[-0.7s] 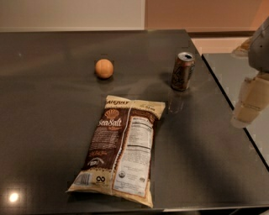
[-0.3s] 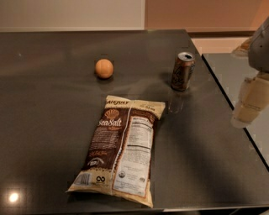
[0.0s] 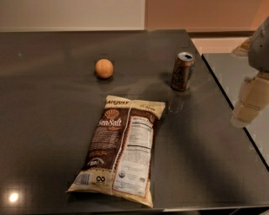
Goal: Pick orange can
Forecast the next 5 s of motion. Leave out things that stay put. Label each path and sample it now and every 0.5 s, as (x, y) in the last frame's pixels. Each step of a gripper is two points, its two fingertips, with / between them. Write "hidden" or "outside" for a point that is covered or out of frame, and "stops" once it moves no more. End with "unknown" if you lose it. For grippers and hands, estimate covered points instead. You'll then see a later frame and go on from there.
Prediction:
orange can: (183, 71) (183, 71) (183, 71) (183, 71) (183, 71) (183, 71) (183, 71) (183, 71) (183, 71) (183, 69) (183, 66)
robot gripper: (236, 124)/(233, 53) (231, 108)/(233, 46) (225, 95)/(232, 40) (215, 86)/(228, 38) (202, 84)/(217, 42) (190, 84)/(205, 47) (184, 81)/(198, 47) (180, 78)/(194, 47) (178, 76)/(189, 50) (178, 70)/(184, 57) (179, 66)/(184, 53)

